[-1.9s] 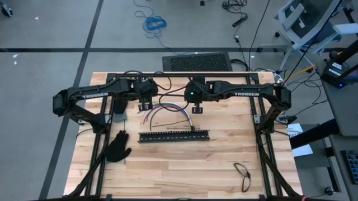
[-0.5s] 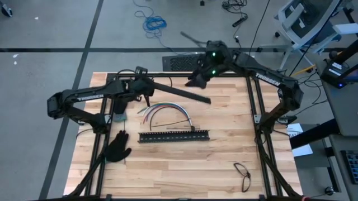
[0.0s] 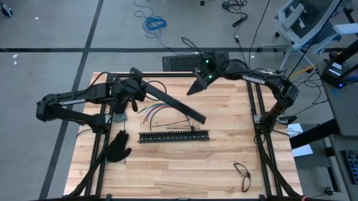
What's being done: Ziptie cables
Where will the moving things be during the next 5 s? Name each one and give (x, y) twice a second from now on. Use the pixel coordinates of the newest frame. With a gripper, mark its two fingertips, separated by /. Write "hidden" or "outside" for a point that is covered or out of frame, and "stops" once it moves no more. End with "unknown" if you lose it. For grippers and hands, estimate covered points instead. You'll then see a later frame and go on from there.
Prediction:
robot's left gripper: (142, 77)/(141, 78) (144, 78)/(144, 78) (143, 75)/(143, 76) (145, 75)/(144, 76) (146, 74)/(146, 76) (149, 70)/(148, 74) (145, 69)/(146, 74) (137, 82)/(137, 88) (139, 77)/(140, 83) (136, 76)/(137, 81) (136, 79)/(131, 88)
robot's right gripper: (187, 93)/(187, 94) (177, 99)/(177, 100) (176, 100)/(174, 102) (175, 103)/(173, 104) (175, 106)/(175, 106) (175, 104)/(175, 104) (175, 103)/(175, 103) stops

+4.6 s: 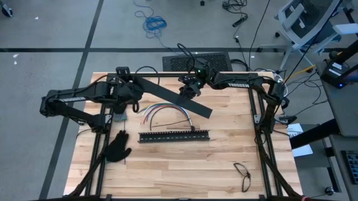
long black cable duct cover: (173, 97) (173, 96) (173, 95) (172, 94) (173, 93) (177, 99) (185, 102) (188, 103) (185, 105) (180, 106) (177, 104)
robot's left gripper: (136, 76)/(137, 82) (135, 79)/(130, 91) (133, 78)/(133, 92) (125, 86)/(129, 103) (136, 85)/(142, 102) (138, 99)/(135, 117) (137, 107)/(131, 123) (139, 111)/(134, 126) (139, 94)/(137, 109) (143, 88)/(141, 104) (144, 90)/(142, 105)
robot's right gripper: (176, 103)/(176, 103) (176, 102)/(176, 102) (176, 99)/(176, 99) (176, 97)/(176, 97) (177, 99)/(177, 99) (181, 104)/(181, 104) (193, 105)/(193, 105) (192, 101)/(192, 101) (190, 110)/(190, 110) (181, 106)/(181, 106) (177, 106)/(177, 106)

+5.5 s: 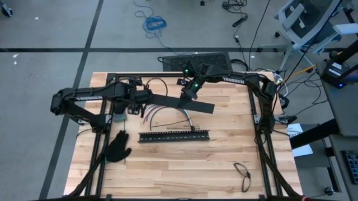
robot's left gripper: (139, 85)/(139, 100) (141, 84)/(140, 98) (142, 82)/(141, 96) (141, 80)/(140, 94) (140, 81)/(139, 89) (140, 81)/(139, 88) (140, 82)/(139, 90) (142, 87)/(142, 94) (145, 95)/(144, 103) (146, 97)/(146, 105) (152, 97)/(152, 104)
robot's right gripper: (178, 107)/(178, 107) (179, 106)/(179, 106) (178, 104)/(178, 104) (177, 104)/(177, 104) (177, 104)/(177, 104) (176, 104)/(176, 104) (176, 103)/(176, 102) (177, 101)/(177, 97) (177, 99)/(178, 94) (184, 101)/(183, 92) (178, 106)/(178, 97)

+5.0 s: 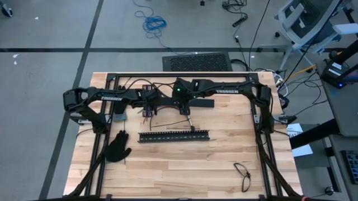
long black cable duct cover: (181, 102) (182, 101) (183, 100) (184, 99) (184, 99) (185, 100) (185, 99) (186, 97) (187, 96) (189, 96) (194, 95)
robot's left gripper: (152, 97)/(152, 104) (153, 97)/(153, 104) (154, 96)/(154, 103) (155, 96)/(155, 103) (156, 96)/(156, 103) (156, 96)/(156, 103) (157, 93)/(157, 101) (157, 91)/(157, 99) (160, 90)/(160, 98) (156, 92)/(155, 100) (151, 86)/(149, 99)
robot's right gripper: (178, 106)/(178, 97) (178, 108)/(177, 98) (176, 106)/(176, 94) (176, 103)/(177, 92) (177, 103)/(178, 93) (177, 102)/(178, 95) (178, 102)/(179, 94) (181, 99)/(182, 92) (182, 99)/(183, 91) stops

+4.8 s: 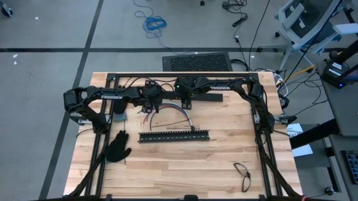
long black cable duct cover: (190, 96) (200, 95) (206, 96) (206, 99) stops
robot's left gripper: (154, 89)/(152, 101) (150, 85)/(148, 98) (148, 86)/(149, 99) (148, 86)/(149, 99) (147, 83)/(149, 96) stops
robot's right gripper: (183, 99)/(184, 92) (193, 97)/(194, 90) (198, 101)/(200, 94) (198, 103)/(201, 94) (186, 99)/(189, 91) (183, 99)/(186, 90) (179, 100)/(182, 91) (182, 100)/(185, 92) (182, 100)/(185, 93) (183, 98)/(185, 95) (185, 100)/(185, 98)

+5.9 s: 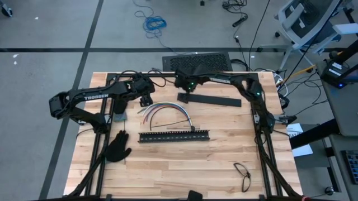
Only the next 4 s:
long black cable duct cover: (209, 100) (209, 100) (209, 100) (209, 100) (209, 100) (209, 100) (209, 100) (210, 104) (210, 113)
robot's right gripper: (183, 97)/(186, 89) (201, 68)/(207, 64) (207, 76)/(207, 76) (188, 94)/(188, 94) (202, 90)/(202, 90) (215, 89)/(215, 89) (207, 92)/(207, 92) (202, 98)/(202, 98) (200, 101)/(200, 101)

